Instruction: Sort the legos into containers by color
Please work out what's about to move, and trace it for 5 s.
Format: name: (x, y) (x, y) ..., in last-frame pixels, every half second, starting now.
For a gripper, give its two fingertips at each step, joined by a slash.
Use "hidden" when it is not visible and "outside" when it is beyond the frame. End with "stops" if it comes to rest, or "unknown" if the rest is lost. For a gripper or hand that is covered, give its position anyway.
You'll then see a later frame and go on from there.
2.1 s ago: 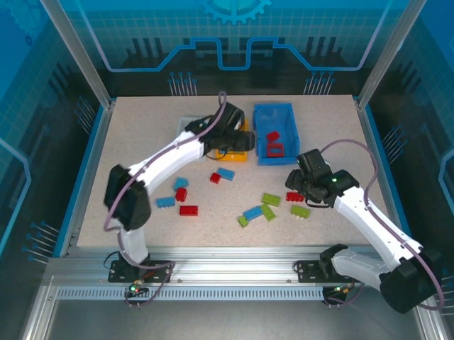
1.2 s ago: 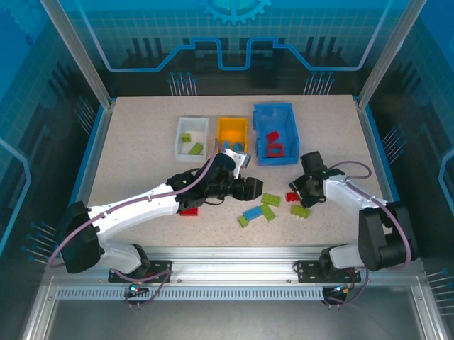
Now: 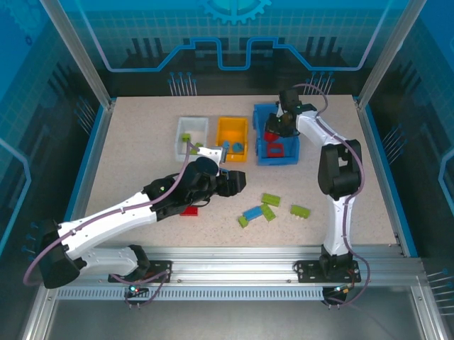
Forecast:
small green lego brick: (243, 221) (243, 221) hidden hidden hidden hidden hidden hidden (192, 142) stops
robot's left gripper: (226, 174)/(243, 176) (228, 180)/(245, 181) (232, 213)/(252, 217) (240, 216)/(254, 230) (242, 220)/(249, 227) (230, 196)/(238, 200) (185, 144)/(193, 143) (181, 140)/(193, 139) (184, 140)/(200, 137) (180, 174)/(196, 168) (177, 185)/(192, 179)
robot's right gripper: (268, 130)/(272, 131) (265, 126)/(275, 129) (272, 151)/(288, 152) (281, 187)/(298, 188) (281, 191)/(297, 193) (264, 195)/(279, 193) (226, 188)/(241, 182) (222, 183)/(238, 177) (231, 182)/(247, 174) (224, 182)/(235, 170) (226, 177)/(232, 170)

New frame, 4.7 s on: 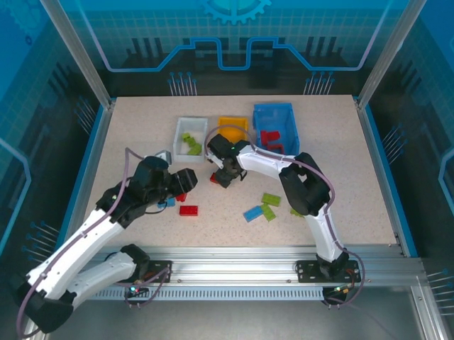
long blue lego brick: hidden hidden (226, 156) hidden (235, 138) stops
long green lego brick: (300, 212) (300, 212) (300, 212) (300, 212) (300, 212) (300, 212) (300, 212) (300, 212) (284, 190) (251, 163) (186, 140)
robot's left gripper: (178, 182)/(194, 176) (177, 185)/(192, 179) (190, 178)/(206, 172) (190, 176)/(206, 171) (188, 185)/(205, 182) (251, 197)/(265, 209) (278, 201)/(286, 221) (299, 204)/(301, 219) (300, 212)/(301, 217) (246, 151)/(251, 154) (189, 134)/(193, 133)
robot's right gripper: (224, 180)/(235, 168) (227, 176)/(231, 172) (224, 137)/(230, 134) (226, 137)/(237, 134) (225, 124)/(235, 121) (271, 170)/(287, 168) (313, 183)/(330, 183) (322, 177)/(338, 177) (318, 176)/(334, 176) (275, 170)/(292, 167) (211, 171)/(228, 163)

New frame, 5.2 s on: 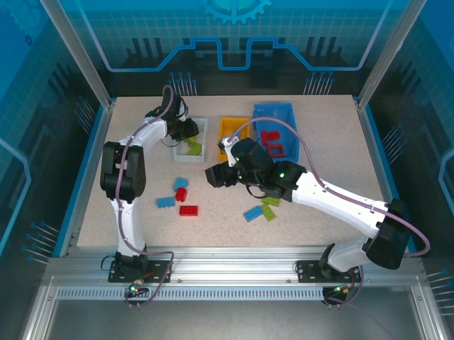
small red lego brick: hidden (215, 178) hidden (216, 178) hidden hidden (276, 138) (281, 142) hidden (281, 142) (281, 142)
robot's left gripper: (191, 134)/(195, 133) (187, 138)/(199, 133) (177, 155)/(191, 149) (168, 177)/(181, 170) (184, 177)/(198, 171) (241, 174)/(257, 175) (249, 173)/(266, 177) (230, 178)/(249, 184) (180, 182)/(202, 183) (240, 197)/(255, 213) (271, 186)/(280, 209)
robot's right gripper: (209, 171)/(226, 163) (215, 175)/(232, 167) (209, 185)/(224, 173) (211, 178)/(217, 172) (227, 169)/(233, 165) (275, 132)/(283, 131) (269, 134)/(281, 132) (274, 115)/(289, 115) (252, 163)/(268, 158) (283, 178)/(303, 175) (298, 180)/(320, 178)

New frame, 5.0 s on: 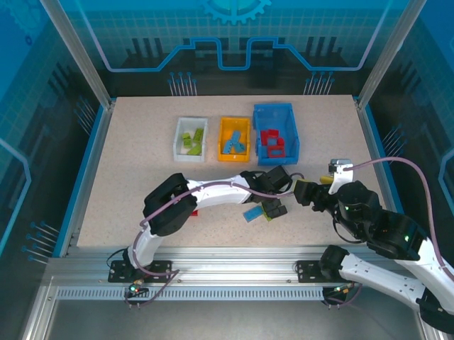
robot's left gripper: (271, 186)/(280, 209) (271, 187)/(277, 205) (272, 190)/(275, 197) (216, 134)/(222, 137) (189, 129)/(195, 129) (185, 131)/(200, 129) (168, 136)/(187, 132) (144, 170)/(162, 161) (143, 180)/(161, 172) (145, 180)/(163, 172) (189, 178)/(207, 176)
robot's right gripper: (298, 180)/(320, 178) (296, 180)/(318, 178) (291, 181)/(312, 178) (254, 184)/(272, 177) (224, 182)/(241, 175) (218, 182)/(235, 175) (196, 186)/(215, 180) (175, 196)/(193, 188) (172, 195)/(187, 192) (182, 196)/(191, 195) (226, 175)/(234, 175)

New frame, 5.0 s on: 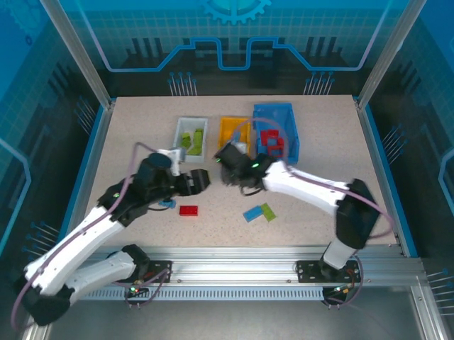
long blue lego brick: (253, 213) (253, 213) (253, 213) (253, 213) (253, 213) (250, 206) (245, 187) (241, 168) (237, 149) (234, 137) (234, 137)
robot's left gripper: (190, 178)/(208, 176) (239, 172)/(259, 175) (242, 171)/(262, 176) (227, 181)/(248, 188) (239, 203)/(254, 219) (248, 210)/(254, 218) (233, 172)/(240, 176) (230, 132)/(237, 132) (230, 137)/(243, 137) (202, 141)/(218, 137) (148, 202)/(162, 192)
robot's right gripper: (228, 174)/(236, 173) (272, 130)/(279, 131) (271, 123)/(279, 124) (268, 115)/(282, 116) (277, 153)/(296, 155) (286, 178)/(302, 180) (274, 178)/(289, 178) (241, 165)/(258, 162) (241, 161)/(258, 158) (213, 198)/(229, 185) (192, 214)/(201, 196)

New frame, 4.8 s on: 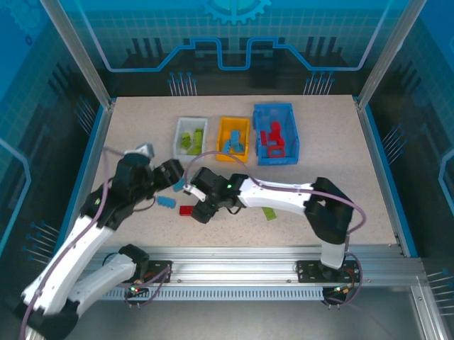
long red lego brick: (189, 210) hidden hidden hidden (271, 127) (267, 128) stops
robot's left gripper: (163, 173)/(180, 165) (140, 228)/(154, 215) (144, 228)/(159, 215) (182, 197)/(201, 191) (241, 181)/(261, 187) (249, 193)/(271, 199) (258, 207)/(280, 203) (260, 218)/(278, 211) (262, 219)/(272, 215) (248, 213)/(257, 209) (192, 159)/(201, 155)
robot's right gripper: (198, 213)/(209, 195) (187, 214)/(194, 196) (192, 209)/(195, 202) (255, 148)/(262, 146) (268, 122)/(276, 122) (263, 127)/(277, 128) (287, 121)/(305, 122) (307, 148)/(326, 149) (309, 155)/(328, 157) (300, 159)/(318, 159) (233, 183)/(248, 174)

